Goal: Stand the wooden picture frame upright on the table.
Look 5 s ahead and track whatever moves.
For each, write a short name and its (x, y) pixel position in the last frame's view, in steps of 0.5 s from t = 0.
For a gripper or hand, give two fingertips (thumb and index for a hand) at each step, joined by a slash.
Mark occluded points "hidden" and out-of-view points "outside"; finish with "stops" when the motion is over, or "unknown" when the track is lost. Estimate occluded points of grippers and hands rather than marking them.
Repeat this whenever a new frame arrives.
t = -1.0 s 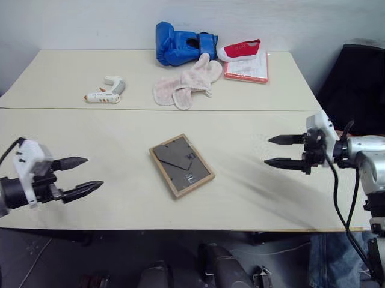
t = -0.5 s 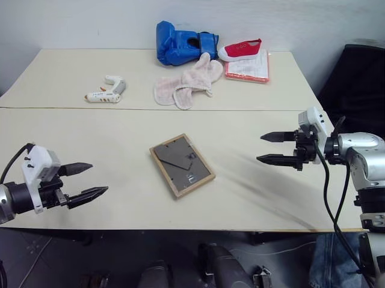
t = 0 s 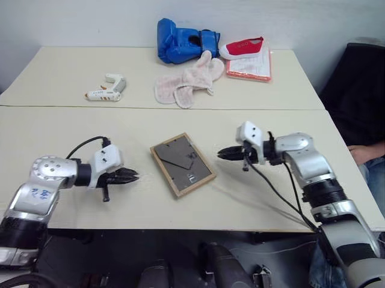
wooden picture frame: (182, 164) (185, 162) (188, 163) (188, 159) (186, 154) (185, 149) (188, 148) (185, 144) (186, 138) (181, 137) (180, 136)
left gripper: (137, 173)/(139, 178) (161, 155)/(162, 157) (162, 170)/(163, 170) (171, 174)/(174, 172) (177, 175)/(181, 172) (183, 175)/(188, 172) (184, 174)/(189, 171) (180, 171)/(185, 168) (183, 165)/(188, 161) (166, 159)/(173, 159) (115, 145)/(126, 164)
right gripper: (218, 152)/(217, 156) (208, 171)/(209, 173) (213, 168)/(213, 170) (211, 158)/(210, 164) (210, 141)/(207, 154) (208, 125)/(205, 144) (192, 135)/(189, 164) (226, 120)/(224, 151) (201, 122)/(197, 141) (192, 124)/(191, 135) (193, 133)/(189, 146)
human hand: (348, 147)/(345, 152) (344, 144)/(342, 149) (360, 149)/(353, 156) (361, 148)/(353, 154) (362, 148)/(354, 153) (363, 148)/(355, 152) (363, 149)/(355, 155) (364, 147)/(356, 153) (354, 142)/(346, 148) (354, 137)/(346, 142) (354, 129)/(344, 133)

